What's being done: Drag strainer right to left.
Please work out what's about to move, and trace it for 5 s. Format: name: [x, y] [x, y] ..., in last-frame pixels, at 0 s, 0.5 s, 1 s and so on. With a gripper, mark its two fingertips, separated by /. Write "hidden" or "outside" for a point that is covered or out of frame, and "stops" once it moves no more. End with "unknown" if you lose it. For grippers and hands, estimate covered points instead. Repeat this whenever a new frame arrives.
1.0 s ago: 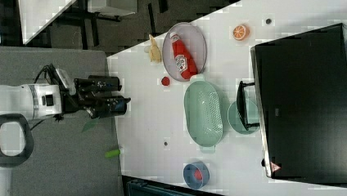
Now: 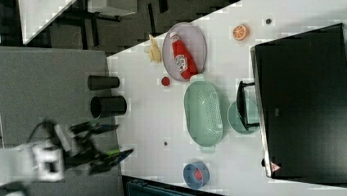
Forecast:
green oval strainer: [203, 114] [203, 114] [203, 114] [203, 114] [201, 114] [195, 115] [184, 116] [173, 117] [162, 117] [154, 117] [148, 117]
black two-finger gripper: [119, 126]/[133, 150] [162, 114]/[172, 137] [189, 110]/[196, 132] [204, 112]/[209, 134] [204, 111]/[207, 132] [194, 110]/[196, 130] [182, 111]/[184, 131] [172, 112]/[174, 131] [162, 113]/[165, 131] [154, 113]/[156, 131] [149, 112]/[151, 130]

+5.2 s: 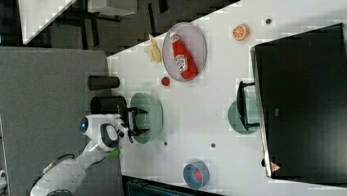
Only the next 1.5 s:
black two-finger gripper: [147, 112]/[149, 129] [128, 108]/[134, 126] [108, 103]/[119, 123] [98, 101]/[110, 122]

